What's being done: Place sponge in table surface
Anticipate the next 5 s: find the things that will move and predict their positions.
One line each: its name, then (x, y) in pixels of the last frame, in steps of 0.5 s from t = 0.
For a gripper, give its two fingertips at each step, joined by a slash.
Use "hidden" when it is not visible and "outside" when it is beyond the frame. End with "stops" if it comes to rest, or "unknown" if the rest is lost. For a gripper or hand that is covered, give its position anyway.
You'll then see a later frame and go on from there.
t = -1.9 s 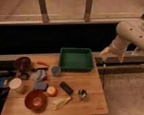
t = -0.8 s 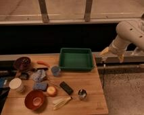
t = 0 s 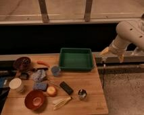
robot's right gripper: (100, 57)/(117, 61) (98, 57)/(116, 61) (84, 58)/(100, 57) (72, 60)/(87, 57) (72, 60)/(88, 57) (63, 62)/(78, 56) (45, 65)/(59, 57) (45, 65)/(59, 57) (38, 71)/(50, 61) (22, 84)/(34, 72) (20, 87)/(32, 74)

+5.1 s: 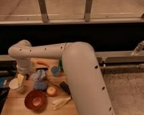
blue sponge: (40, 86) (40, 86) (40, 86) (40, 86) (40, 86) (40, 86) (39, 87) (37, 89) (33, 90) (33, 85) (36, 78)
red bowl: (35, 100) (35, 100) (35, 100) (35, 100) (35, 100) (35, 100) (35, 100) (34, 102) (32, 105) stops
robot's right gripper: (20, 87)/(31, 74) (21, 90)/(33, 79) (27, 91)/(40, 81) (29, 90)/(42, 82) (28, 90)/(40, 82) (27, 92)/(40, 84) (30, 91)/(38, 86) (31, 91)/(34, 88) (30, 89)/(33, 86) (29, 85)/(32, 82) (34, 72)/(37, 70)

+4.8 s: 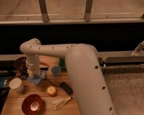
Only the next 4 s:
blue sponge: (34, 80) (37, 75) (40, 71) (37, 76) (34, 83) (33, 87) (35, 87) (37, 86) (37, 86)
robot's right gripper: (31, 77)/(35, 75) (38, 65)/(41, 63) (38, 65)/(41, 63) (35, 72)/(38, 70) (30, 82)/(33, 79) (28, 86)/(35, 81) (26, 88)/(38, 79) (25, 81)/(38, 72) (27, 74)/(41, 64)

